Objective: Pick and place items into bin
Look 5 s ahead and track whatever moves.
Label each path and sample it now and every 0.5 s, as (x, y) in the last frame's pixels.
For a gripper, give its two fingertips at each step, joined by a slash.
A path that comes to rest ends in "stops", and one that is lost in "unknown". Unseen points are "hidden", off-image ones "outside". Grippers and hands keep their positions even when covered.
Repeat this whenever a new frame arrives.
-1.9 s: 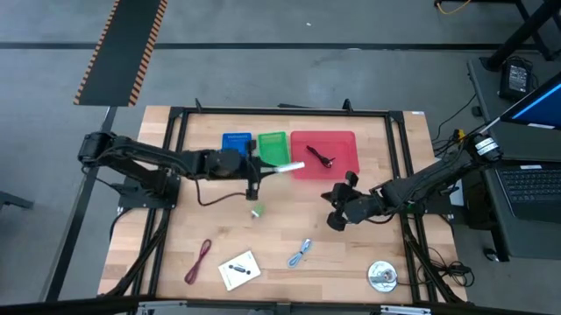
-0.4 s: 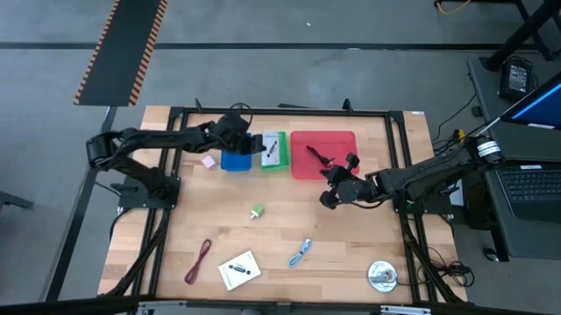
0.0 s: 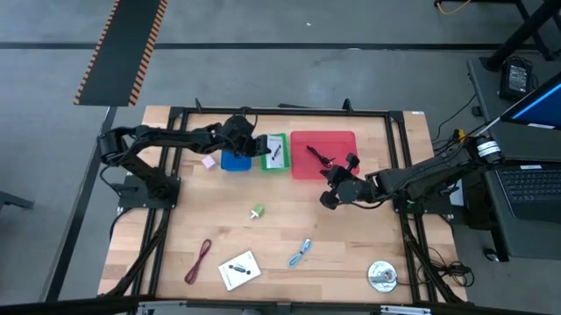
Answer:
robot's left gripper: (269, 151)/(271, 151) (268, 150)/(271, 150) (268, 150)/(271, 149) (268, 150)/(271, 149) (268, 150)/(271, 149) (277, 144)/(278, 145) (262, 160)/(262, 160) (247, 172)/(247, 172) (224, 174)/(224, 174) (215, 163)/(215, 164) (215, 160)/(215, 161)

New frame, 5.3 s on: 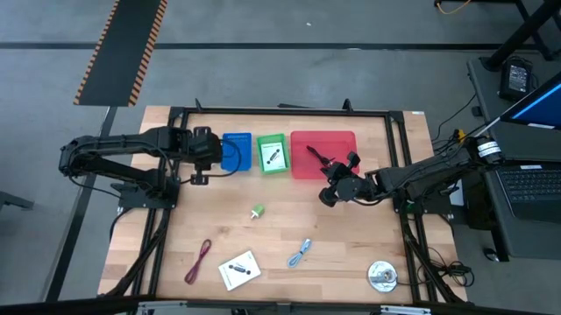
robot's left gripper: (214, 155)/(214, 161) (205, 156)/(203, 166) (204, 153)/(201, 162) (206, 155)/(202, 165) (209, 156)/(204, 165) (213, 155)/(208, 164) (216, 159)/(211, 169) (215, 162)/(211, 172) (215, 163)/(211, 172) (212, 160)/(209, 169) (209, 153)/(208, 162)

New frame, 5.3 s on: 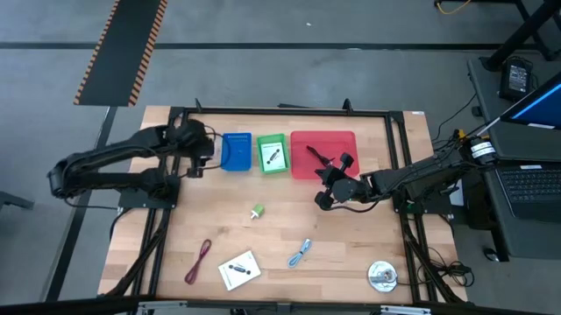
robot's left gripper: (212, 147)/(211, 158) (225, 143)/(226, 154) (233, 147)/(234, 158) (231, 140)/(234, 151) (233, 144)/(236, 154) (233, 147)/(236, 156) (233, 146)/(236, 156) (233, 146)/(236, 157) (239, 142)/(242, 153) (242, 152)/(243, 161) (233, 166)/(233, 167)

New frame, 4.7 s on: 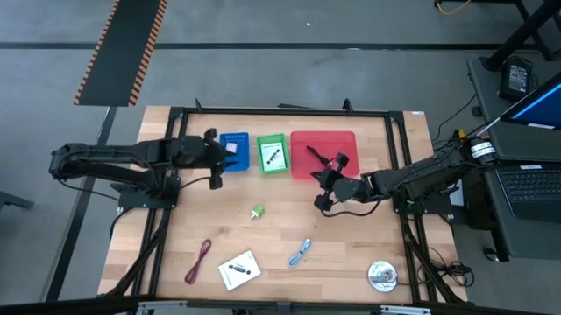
maroon coiled cable: (198, 262) (198, 262) (198, 262) (198, 262) (198, 262) (198, 262) (198, 262) (199, 262) (203, 254) (214, 240) (214, 218)
robot's left gripper: (238, 155)/(238, 161) (234, 178)/(234, 178) (225, 191)/(225, 191) (205, 229)/(205, 230) (191, 247)/(193, 250) (194, 260)/(200, 266) (192, 261)/(199, 267) (196, 267)/(197, 267) (204, 260)/(204, 260) (216, 241)/(216, 241) (217, 218)/(217, 218)
robot's right gripper: (312, 173)/(312, 173) (308, 164)/(308, 164) (309, 163)/(309, 163) (309, 165)/(309, 165) (308, 175)/(308, 175) (307, 180)/(307, 180) (307, 180)/(307, 180) (307, 180)/(307, 180) (307, 180)/(307, 180) (307, 183)/(307, 183) (307, 191)/(307, 191)

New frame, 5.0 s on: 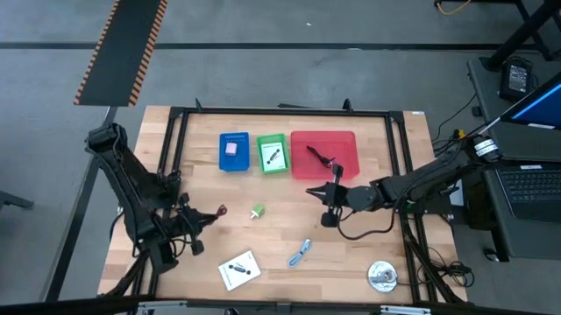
maroon coiled cable: (214, 218) (228, 214) (245, 206) (262, 198) (280, 190) (288, 188) (291, 183) (294, 175) (311, 152) (323, 144) (324, 144)
robot's left gripper: (217, 218)/(217, 218) (229, 214)/(229, 214) (253, 206)/(253, 206) (266, 199)/(266, 200) (280, 190)/(280, 190) (289, 188)/(289, 188) (291, 185)/(290, 186) (285, 175)/(285, 181) (267, 177)/(267, 178) stops
robot's right gripper: (307, 191)/(307, 191) (306, 191)/(306, 191) (301, 198)/(301, 198) (293, 201)/(294, 190) (287, 198)/(288, 186) (286, 192)/(286, 181) (286, 186)/(286, 185) (288, 174)/(288, 174) (306, 150)/(306, 150) (319, 142)/(319, 142) (322, 145)/(322, 145)

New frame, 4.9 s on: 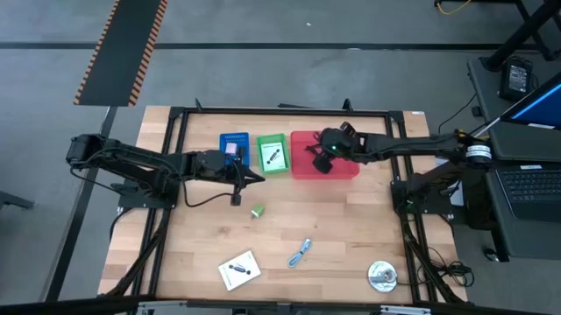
robot's left gripper: (265, 179)/(265, 179) (264, 180)/(264, 180) (264, 180)/(264, 180) (264, 180)/(264, 180) (264, 180)/(264, 180) (263, 187)/(263, 187) (261, 202)/(261, 202) (259, 207)/(259, 207) stops
robot's right gripper: (321, 144)/(321, 144) (324, 145)/(324, 145) (323, 147)/(325, 144) (317, 146)/(319, 142) (304, 174)/(305, 170) (304, 208)/(303, 204) (305, 235)/(303, 231) (302, 258)/(297, 249) (304, 258)/(300, 249) (304, 256)/(302, 253) (301, 248)/(301, 248)

